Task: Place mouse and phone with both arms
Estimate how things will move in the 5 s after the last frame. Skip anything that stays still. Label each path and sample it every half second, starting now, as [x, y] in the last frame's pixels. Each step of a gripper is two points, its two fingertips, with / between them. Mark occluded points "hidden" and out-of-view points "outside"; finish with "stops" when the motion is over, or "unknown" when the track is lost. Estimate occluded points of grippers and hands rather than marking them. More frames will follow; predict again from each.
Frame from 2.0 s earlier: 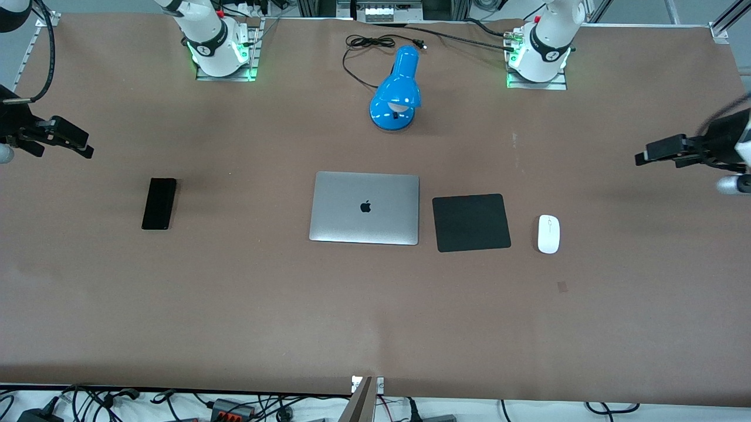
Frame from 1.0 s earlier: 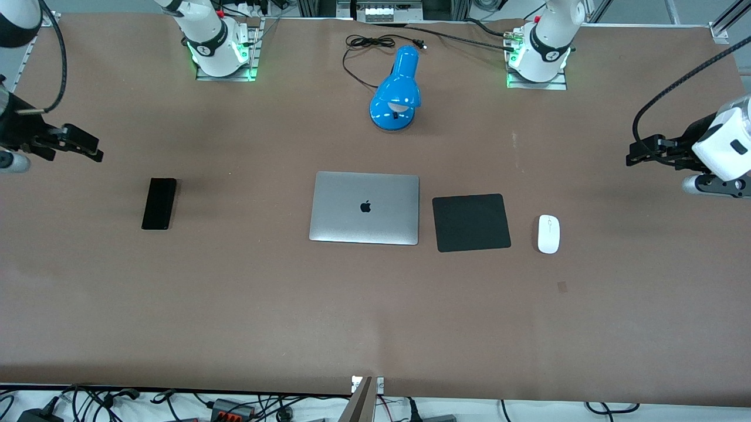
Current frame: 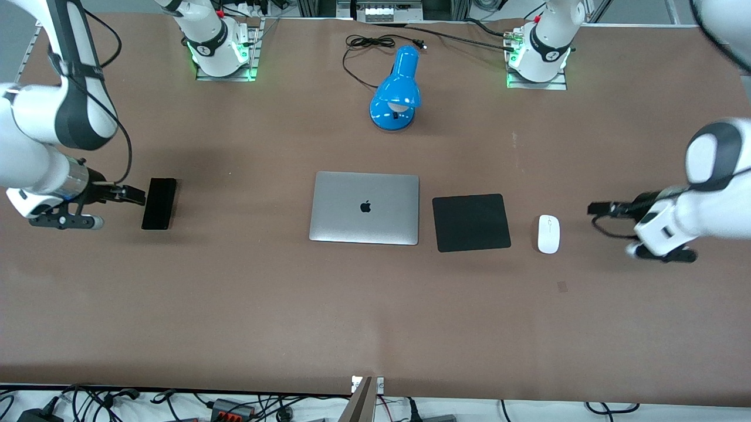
black phone: [160, 204] [160, 204] [160, 204] [160, 204] [160, 204] [160, 204] [159, 204] [199, 207] [244, 211] [272, 210] [283, 210]
white mouse: [548, 233] [548, 233] [548, 233] [548, 233] [548, 233] [548, 233] [548, 233] [530, 229] [509, 225] [491, 223] [487, 225]
robot's left gripper: [590, 209]/[625, 212] [555, 227]/[587, 233] [548, 242]/[580, 249] [536, 238]/[567, 246] [532, 237]/[561, 245] [531, 235]/[560, 243] [536, 237]/[556, 242] [527, 237]/[547, 243] [493, 229]/[513, 232] [479, 228]/[499, 230] [474, 229]/[503, 232]
robot's right gripper: [106, 200]/[141, 202] [128, 214]/[159, 217] [136, 204]/[165, 207] [139, 204]/[168, 208] [144, 203]/[172, 207] [147, 203]/[171, 206] [147, 204]/[171, 206] [179, 213]/[206, 213] [235, 213]/[260, 215] [259, 210]/[284, 212] [270, 211]/[294, 214]

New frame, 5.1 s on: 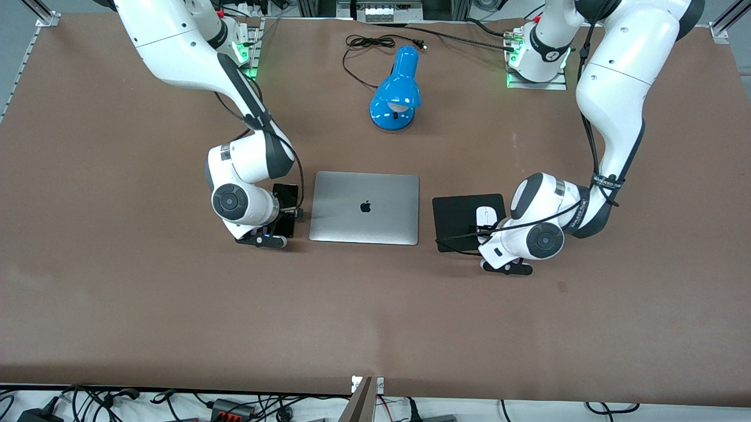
robot's left gripper: [474, 230]/[504, 233] [491, 236]/[522, 238] [531, 238]/[564, 243] [579, 215]/[619, 220] [621, 190]/[669, 192] [633, 190]/[681, 189] [616, 176]/[661, 173] [619, 170]/[665, 166] [620, 168]/[666, 163] stops
robot's right gripper: [270, 210]/[294, 213] [272, 209]/[298, 212] [258, 215]/[289, 220] [179, 208]/[216, 213] [113, 208]/[157, 212] [39, 198]/[86, 201] [27, 190]/[76, 192] [38, 177]/[86, 176] [50, 158]/[97, 157] [48, 153]/[94, 153] [47, 152]/[93, 151]

